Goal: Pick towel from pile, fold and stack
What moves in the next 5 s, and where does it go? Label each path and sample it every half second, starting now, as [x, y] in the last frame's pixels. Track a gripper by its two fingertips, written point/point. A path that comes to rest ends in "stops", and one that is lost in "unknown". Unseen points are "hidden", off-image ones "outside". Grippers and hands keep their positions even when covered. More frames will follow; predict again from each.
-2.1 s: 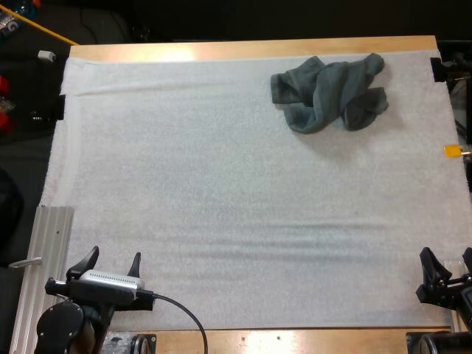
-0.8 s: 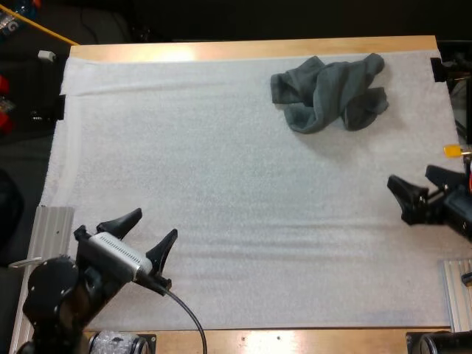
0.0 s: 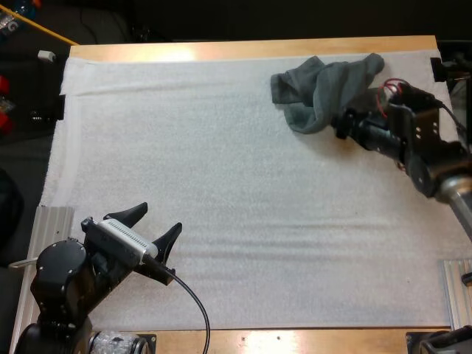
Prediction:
dark grey towel: [332, 91] [332, 91] [332, 91] [330, 89] [327, 90] [332, 140] [284, 172] [235, 178] [289, 210] [296, 210] [296, 210]
robot's right gripper: [336, 115]/[369, 113] [321, 111]/[350, 116] [314, 112]/[337, 118] [318, 100]/[319, 100] [336, 54]/[337, 54] [347, 107]/[348, 107] [260, 132]/[261, 131] [256, 166]/[257, 166] [339, 203]/[340, 202] [335, 195]/[366, 173] [350, 200]/[385, 183]

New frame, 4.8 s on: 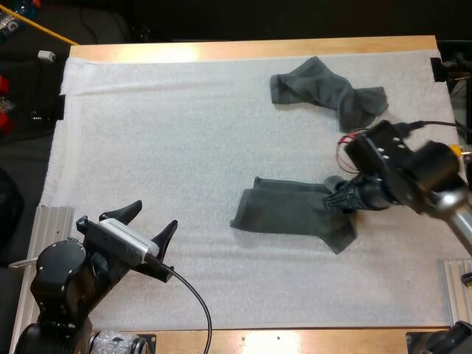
dark grey towel: [296, 210] [296, 210] [296, 210] [296, 210] [296, 210] [301, 217] [296, 245] [300, 250] [308, 256] stops
robot's left gripper: [144, 208]/[175, 223] [143, 208]/[175, 222] [143, 208]/[175, 222] [143, 208]/[175, 222] [144, 213]/[176, 228] [144, 213]/[176, 228] [151, 213]/[181, 227] stops
robot's right gripper: [347, 198]/[380, 179] [356, 213]/[383, 202] [346, 249]/[370, 244] [333, 243]/[356, 243] [334, 241]/[348, 242] [340, 263]/[342, 263] [340, 308]/[341, 307] [354, 303]/[355, 302] [365, 297]/[395, 285] [352, 248]/[384, 243] [366, 220]/[396, 221]

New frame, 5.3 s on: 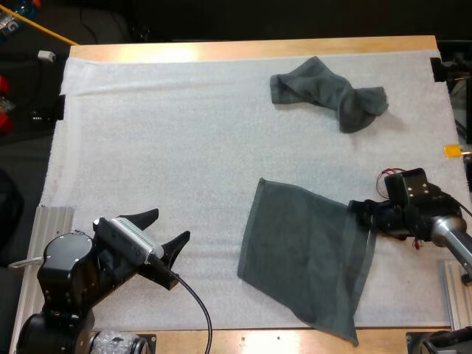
dark grey towel: [308, 256] [308, 256] [308, 256] [309, 257] [309, 258] [309, 258] [309, 258] [310, 254] [313, 233] [319, 198] [297, 219]
robot's left gripper: [160, 216]/[188, 233] [168, 221]/[194, 240] [177, 219]/[202, 235] [208, 197]/[231, 211] [254, 173]/[277, 187] [263, 175]/[286, 187] [272, 183]/[293, 191] [278, 195]/[295, 201] [298, 182]/[298, 182] [280, 149]/[280, 149] [243, 184]/[243, 185]
robot's right gripper: [363, 218]/[389, 220] [365, 217]/[381, 219] [373, 219]/[373, 219] [380, 227]/[381, 227] [380, 227]/[381, 227] [380, 227]/[381, 227] [381, 228]/[381, 228] [382, 232]/[382, 232] [383, 225]/[384, 225] [395, 158]/[396, 158] [371, 191]/[372, 190]

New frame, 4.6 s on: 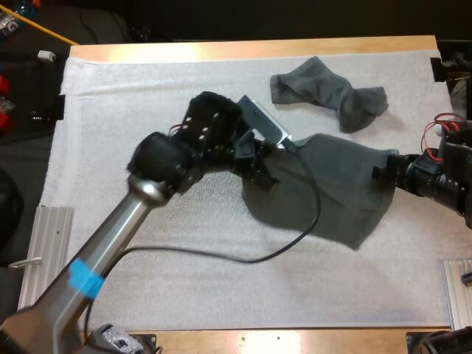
dark grey towel: [320, 187] [291, 227] [280, 251] [273, 229] [266, 208] stops
robot's left gripper: [271, 149]/[272, 149] [238, 198]/[238, 198] [233, 204]/[233, 204] [229, 163]/[229, 163] [228, 149]/[228, 149] [218, 142]/[239, 148] [193, 148]/[220, 155] [170, 187]/[198, 192] [159, 225]/[187, 231] [159, 232]/[187, 238] [162, 233]/[189, 240]
robot's right gripper: [394, 158]/[395, 158] [368, 202]/[368, 202] [336, 196]/[337, 195] [313, 164]/[314, 164] [331, 145]/[331, 145] [318, 145]/[337, 140] [322, 155]/[356, 147] [316, 190]/[351, 177] [306, 224]/[341, 208] [312, 256]/[345, 244] [315, 258]/[346, 258]

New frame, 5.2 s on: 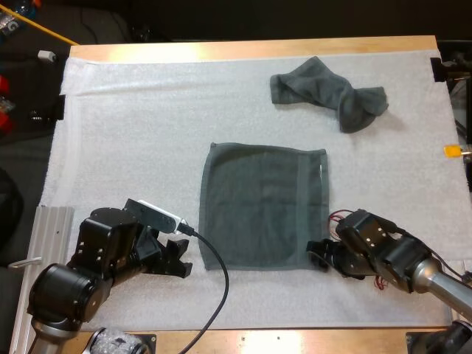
dark grey towel: [265, 208] [265, 208] [265, 208] [269, 211] [271, 212] [271, 212] [271, 212] [270, 212] [268, 218] [265, 225] [265, 204]
robot's left gripper: [162, 233]/[189, 240] [162, 233]/[189, 240] [167, 240]/[193, 247] [191, 245]/[215, 249] [214, 258]/[237, 263] [220, 262]/[243, 269] [225, 264]/[232, 266] [225, 263]/[225, 263] [210, 272]/[211, 273] [223, 263]/[223, 263] [231, 206]/[231, 206]
robot's right gripper: [316, 256]/[341, 257] [315, 260]/[335, 261] [325, 259]/[326, 259] [336, 265]/[337, 265] [337, 265]/[339, 265] [338, 265]/[339, 265] [338, 266]/[339, 266] [330, 252]/[331, 251] [331, 250]/[333, 249] [318, 247]/[320, 247] [320, 214]/[322, 214]

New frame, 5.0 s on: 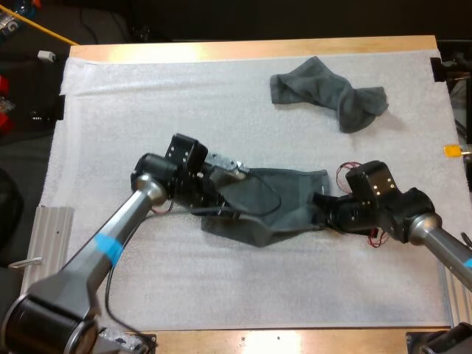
dark grey towel: [265, 204] [267, 201] [268, 198] [268, 195] [268, 194] [268, 194] [268, 194] [268, 194] [268, 194] [281, 197] [324, 201]
robot's left gripper: [231, 206]/[231, 206] [225, 185]/[225, 185] [225, 180]/[230, 180] [213, 163]/[239, 166] [196, 152]/[225, 158] [182, 180]/[211, 189] [188, 194]/[215, 204] [192, 196]/[218, 206] [191, 198]/[218, 208] stops
robot's right gripper: [320, 214]/[322, 214] [322, 195]/[323, 196] [320, 187]/[329, 191] [310, 170]/[333, 175] [329, 185]/[355, 183] [340, 191]/[368, 185] [342, 190]/[368, 187] [324, 192]/[346, 192] [313, 190]/[333, 193] [339, 194]/[340, 194] [382, 192]/[383, 192]

